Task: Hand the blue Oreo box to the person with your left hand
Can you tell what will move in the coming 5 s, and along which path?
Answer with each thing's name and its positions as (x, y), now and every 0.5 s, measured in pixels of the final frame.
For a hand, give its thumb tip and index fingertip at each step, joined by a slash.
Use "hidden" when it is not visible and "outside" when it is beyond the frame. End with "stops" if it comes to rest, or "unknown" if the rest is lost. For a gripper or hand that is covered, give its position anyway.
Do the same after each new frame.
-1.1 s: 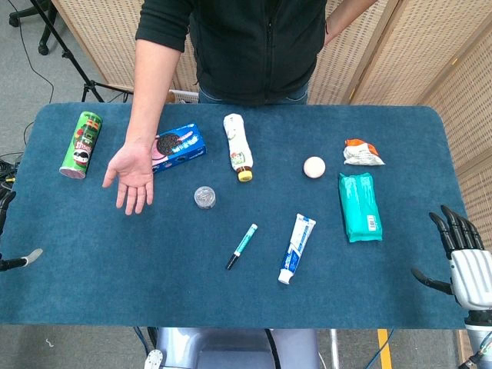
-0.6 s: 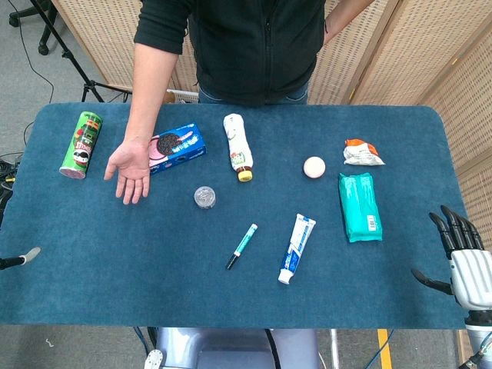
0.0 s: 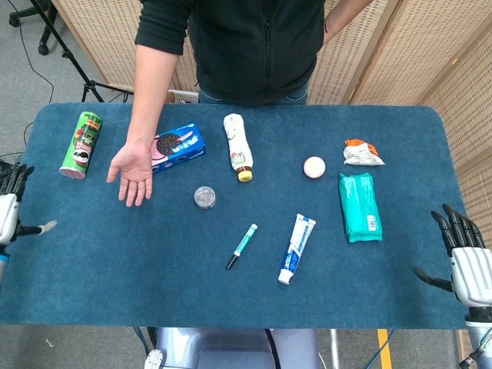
blue Oreo box: (168, 150) (168, 150) (168, 150) (168, 150) (165, 148) (141, 142) (96, 142) (48, 141) (28, 152) (80, 172) (160, 177)
left robot hand: (56, 222)/(33, 167) (116, 190)/(104, 138) (134, 178)/(127, 131) (140, 172)/(139, 135) (139, 170)/(139, 145) (122, 163)/(115, 150) (83, 156)/(70, 139) (36, 154)/(19, 126) (0, 177)/(0, 134) (52, 200)/(43, 159) (135, 200)/(132, 164)
right robot hand: (414, 268)/(431, 212) (415, 266)/(432, 210) (421, 263)/(440, 209) (422, 262)/(440, 208) (420, 263)/(438, 208) (417, 265)/(433, 210) (413, 268)/(427, 212) stops
human hand: (108, 182)/(121, 200) (110, 182)/(122, 200) (119, 184)/(127, 202) (123, 186)/(132, 203) (125, 186)/(133, 203) (125, 187)/(134, 204) (123, 186)/(131, 203) (120, 185)/(128, 203) stops

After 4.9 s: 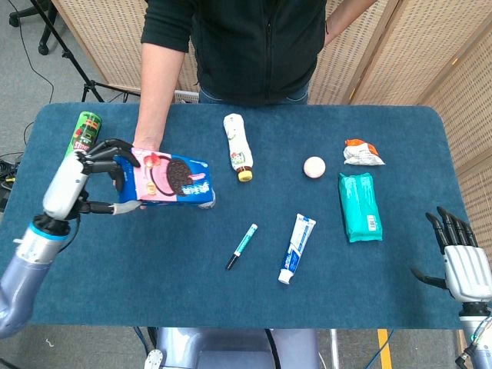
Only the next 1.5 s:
blue Oreo box: (165, 178) (141, 171) (134, 170) (141, 177)
left robot hand: (141, 203)/(139, 165) (109, 188)/(105, 157) (71, 183)/(50, 141) (49, 186)/(5, 118)

